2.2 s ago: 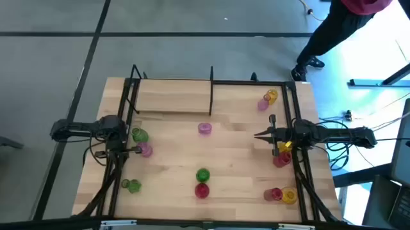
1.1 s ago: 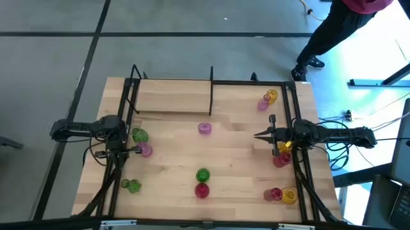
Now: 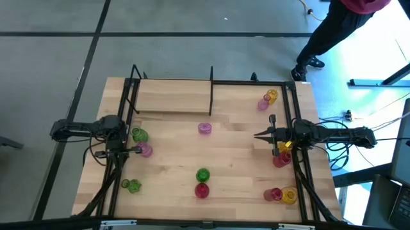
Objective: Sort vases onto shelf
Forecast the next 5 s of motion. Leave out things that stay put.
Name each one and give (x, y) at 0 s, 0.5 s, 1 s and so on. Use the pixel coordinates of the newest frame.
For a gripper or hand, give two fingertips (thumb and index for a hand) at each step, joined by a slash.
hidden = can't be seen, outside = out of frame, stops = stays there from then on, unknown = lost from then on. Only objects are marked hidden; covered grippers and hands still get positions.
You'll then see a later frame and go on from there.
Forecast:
hand on the left: outside outside outside outside outside outside outside (164, 1)/(161, 2) (119, 10)/(116, 12) (68, 28)/(64, 31) (38, 59)/(33, 63)
hand on the right: outside outside outside outside outside outside outside outside outside (76, 25)/(67, 25) (47, 54)/(34, 55)
robot's left gripper: (118, 173)/(118, 173) (118, 173)/(118, 173) (120, 173)/(120, 173) (139, 161)/(139, 161) (158, 117)/(158, 117) (154, 112)/(154, 112) (149, 106)/(149, 106) stops
robot's right gripper: (254, 137)/(254, 137) (254, 137)/(254, 137) (254, 137)/(254, 136) (256, 132)/(256, 131) (257, 127)/(257, 126) (249, 121)/(250, 120) (222, 119)/(223, 118) (204, 125)/(205, 120) (199, 128)/(200, 119) (199, 128)/(200, 122) (201, 131)/(202, 125)

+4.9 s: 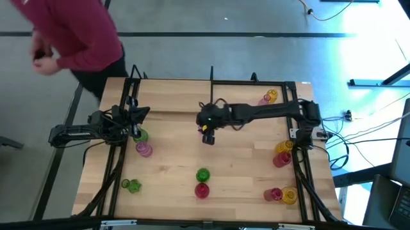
squat pink glass vase: (205, 128) (205, 128) (205, 128) (198, 127) (188, 118) (193, 93) (197, 74) (197, 76) (199, 81) stops
hand on the right: (47, 54)/(34, 55) outside outside outside outside outside outside (217, 227)/(215, 217) (216, 227)/(214, 215) stops
robot's right gripper: (199, 130)/(200, 124) (204, 133)/(205, 128) (204, 131)/(205, 129) (199, 127)/(199, 127) (191, 116)/(191, 116) (193, 90)/(193, 90) (200, 70)/(200, 70) (201, 74)/(201, 74) (201, 80)/(201, 80) stops

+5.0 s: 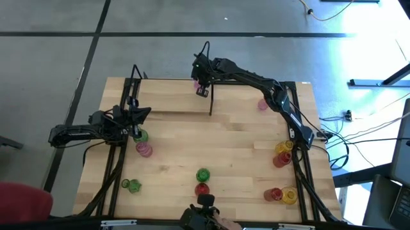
robot's left gripper: (151, 109)/(151, 109) (151, 109)/(151, 109) (151, 109)/(151, 109) (151, 109)/(151, 109) (151, 109)/(151, 109) (159, 115)/(159, 115) (167, 118)/(167, 118) stops
robot's right gripper: (201, 82)/(201, 81) (201, 84)/(201, 83) (201, 85)/(202, 82) (197, 84)/(199, 79) (193, 102)/(193, 96) (199, 122)/(198, 116) (217, 113)/(217, 107) (240, 100)/(242, 94) (260, 96)/(263, 91) (263, 98)/(267, 95) (262, 99)/(266, 96)

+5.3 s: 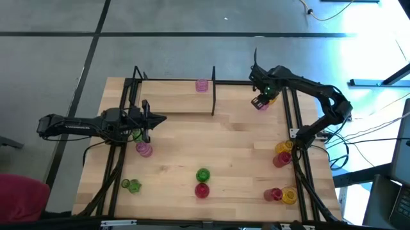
narrow-necked pink glass vase: (264, 103) (264, 103) (264, 103) (253, 110) (242, 117) (228, 134) (213, 139) (200, 129) (195, 100) (199, 95) (202, 95)
robot's right gripper: (265, 102)/(268, 99) (263, 101)/(267, 98) (264, 102)/(267, 99) (262, 100)/(262, 100) (245, 112)/(245, 112) (232, 134)/(232, 134) (220, 137)/(220, 137) (204, 126)/(204, 126) (202, 95)/(202, 94) (204, 93)/(204, 93) (206, 92)/(206, 92)

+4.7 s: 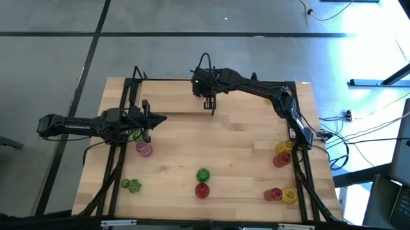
robot's left gripper: (167, 118)/(167, 118) (167, 117)/(167, 117) (167, 117)/(167, 117) (167, 117)/(167, 117) (167, 117)/(167, 117) (167, 117)/(167, 117) (167, 120)/(167, 120) (174, 127)/(174, 127) (172, 130)/(172, 130) (161, 134)/(161, 139) (141, 148)/(142, 153)
robot's right gripper: (205, 92)/(205, 92) (206, 93)/(206, 93) (206, 93)/(206, 93) (206, 93)/(206, 92) (203, 93)/(203, 89) (199, 91)/(199, 87) (195, 115)/(195, 110) (204, 143)/(202, 138) (214, 144)/(213, 139) (217, 151)/(216, 146) (217, 151)/(216, 146)

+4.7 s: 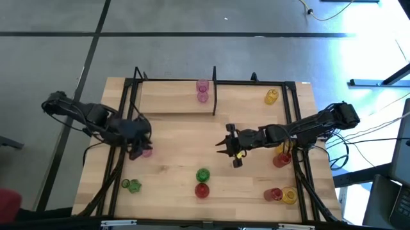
ribbed pink glass vase: (144, 149) (144, 149) (144, 149) (143, 150) (144, 150) (152, 151) (171, 141) (183, 129) (193, 117) (204, 104) (206, 103)
robot's left gripper: (151, 144)/(152, 149) (138, 144)/(140, 149) (140, 144)/(141, 149) (140, 146)/(141, 151) (141, 149)/(141, 149) (147, 149)/(147, 149) (166, 140)/(166, 141) (184, 122)/(184, 123) (197, 106)/(197, 107) (201, 100)/(201, 101) (201, 100)/(201, 101)

